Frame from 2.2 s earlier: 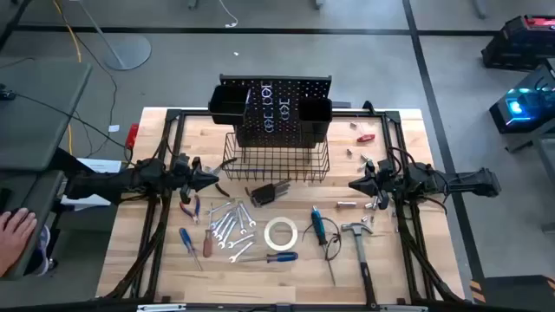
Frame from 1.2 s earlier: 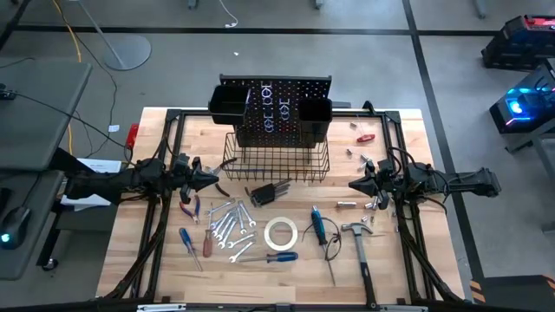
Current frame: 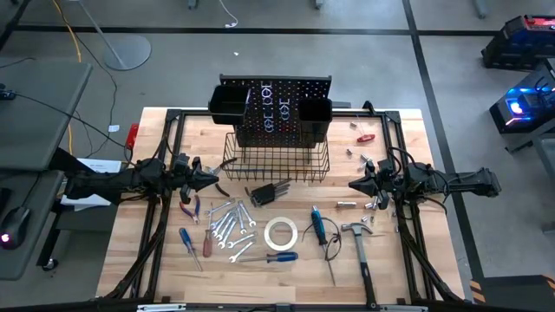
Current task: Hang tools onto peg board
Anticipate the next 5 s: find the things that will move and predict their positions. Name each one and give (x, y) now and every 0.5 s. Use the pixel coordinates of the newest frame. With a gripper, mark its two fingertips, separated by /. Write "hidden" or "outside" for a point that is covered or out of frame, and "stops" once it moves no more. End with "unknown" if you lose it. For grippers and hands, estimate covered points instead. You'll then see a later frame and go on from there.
robot's left gripper: (219, 180)/(219, 180) (197, 130)/(197, 130) (231, 123)/(231, 123) (185, 94)/(185, 94) (188, 178)/(188, 178) (206, 198)/(206, 198) (210, 205)/(210, 205) (200, 220)/(200, 220) (197, 217)/(200, 217) (200, 226)/(211, 226) (201, 226)/(212, 225)
robot's right gripper: (347, 185)/(347, 185) (347, 185)/(347, 185) (360, 153)/(360, 153) (376, 149)/(376, 149) (350, 140)/(350, 140) (357, 169)/(357, 169) (359, 202)/(359, 202) (346, 203)/(346, 203) (339, 200)/(339, 200) (338, 194)/(338, 194) (338, 191)/(338, 191)

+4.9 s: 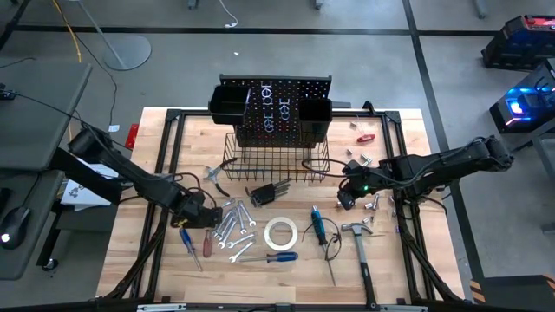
red-handled screwdriver: (209, 234) (209, 234) (199, 232) hidden hidden hidden hidden hidden hidden (304, 209) (310, 177)
robot's left gripper: (202, 226)/(213, 225) (206, 224)/(208, 224) (203, 224)/(204, 224) (208, 239)/(208, 239) (248, 229)/(248, 229) (271, 218)/(271, 218) (287, 222)/(287, 222) (292, 217)/(292, 217) (293, 213)/(293, 214) (273, 203)/(275, 208) (264, 207)/(270, 213)
robot's right gripper: (338, 192)/(338, 192) (338, 190)/(338, 190) (338, 193)/(338, 193) (321, 206)/(321, 206) (322, 220)/(322, 220) (295, 235)/(293, 228) (288, 225)/(286, 217) (283, 218)/(283, 214) (286, 210)/(286, 210) (305, 191)/(305, 191) (323, 154)/(323, 154)

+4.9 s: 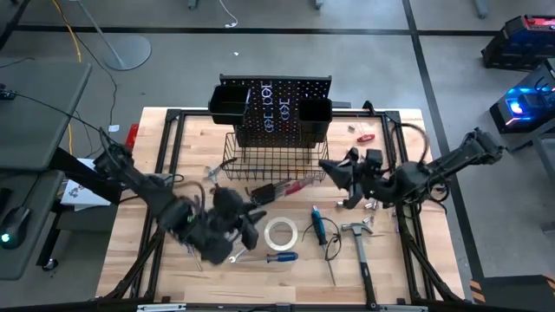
red-handled screwdriver: (310, 180) (310, 164) (309, 145) (308, 126) (306, 127) (304, 123) (293, 116) (286, 113) (283, 113) (276, 105) (270, 102)
robot's left gripper: (260, 205)/(266, 211) (293, 179)/(298, 187) (283, 143)/(279, 148) (283, 132)/(278, 135) (276, 116)/(270, 119) (277, 116)/(271, 117) (275, 110)/(270, 110) (271, 102)/(268, 101) (269, 101)/(267, 100) (255, 97)/(257, 100) (261, 80)/(267, 84)
robot's right gripper: (320, 160)/(320, 160) (327, 144)/(327, 144) (347, 113)/(347, 113) (326, 110)/(326, 110) (315, 114)/(315, 114) (316, 105)/(316, 105) (307, 100)/(307, 100) (305, 103)/(305, 103) (316, 118)/(321, 105) (383, 113)/(390, 97) (389, 117)/(398, 101)

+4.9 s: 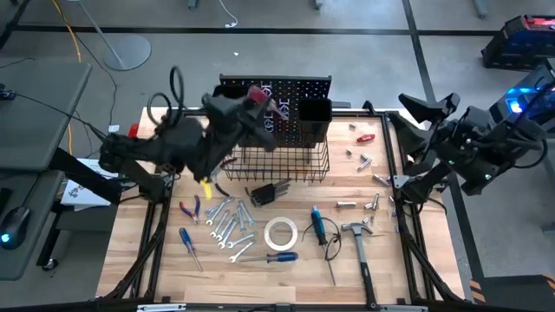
red-handled screwdriver: (269, 103) (273, 98) (277, 94) (280, 96) (282, 98) (284, 101) (284, 105) (284, 109) stops
robot's left gripper: (261, 87)/(267, 90) (279, 89)/(285, 93) (276, 78)/(282, 82) (283, 77)/(288, 81) (288, 86)/(293, 89) (284, 87)/(290, 90) (278, 83)/(296, 93) (261, 181)/(269, 200) (216, 245)/(221, 263) (233, 244)/(236, 262) (233, 228)/(234, 247)
robot's right gripper: (392, 115)/(400, 99) (385, 119)/(395, 103) (384, 119)/(394, 104) (383, 120)/(394, 104) (383, 120)/(393, 105) (383, 120)/(393, 105) (383, 120)/(393, 105) (382, 121)/(393, 105) (377, 126)/(388, 111) (380, 135)/(391, 120) (371, 147)/(381, 133)

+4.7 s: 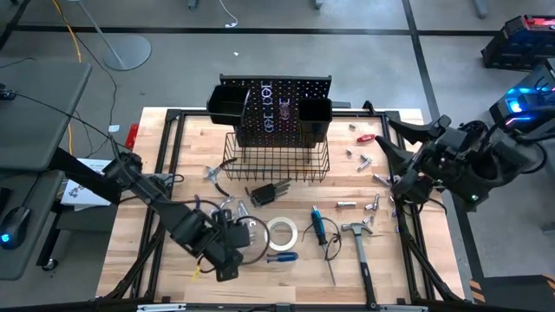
robot's left gripper: (237, 238)/(239, 256) (232, 218)/(235, 237) (233, 203)/(238, 221) (233, 205)/(237, 223) (232, 205)/(236, 223) (217, 213)/(224, 228) (221, 198)/(230, 207) (217, 198)/(225, 203) (220, 200)/(227, 205) (222, 203)/(223, 204) (225, 202)/(225, 202)
robot's right gripper: (378, 138)/(389, 123) (364, 151)/(372, 136) (342, 162)/(348, 149) (339, 169)/(344, 157) (338, 167)/(343, 156) (335, 170)/(341, 159) (327, 183)/(333, 171) stops

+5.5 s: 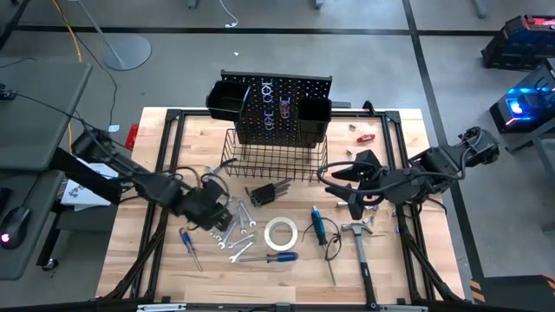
small silver wrench: hidden (246, 205) (232, 168) (230, 160) (230, 154) (232, 154) (232, 154) (232, 151) (231, 146) stops
robot's left gripper: (227, 210)/(227, 210) (248, 195)/(248, 195) (230, 150)/(230, 150) (228, 154)/(228, 154) (233, 150)/(233, 150) (236, 152)/(236, 152) (234, 153)/(234, 153) (234, 148)/(234, 148) (233, 143)/(233, 143) (231, 137)/(232, 140) (224, 135)/(227, 145)
robot's right gripper: (326, 189)/(331, 176) (324, 184)/(329, 172) (322, 178)/(328, 166) (300, 160)/(308, 151) (285, 166)/(292, 156) stops

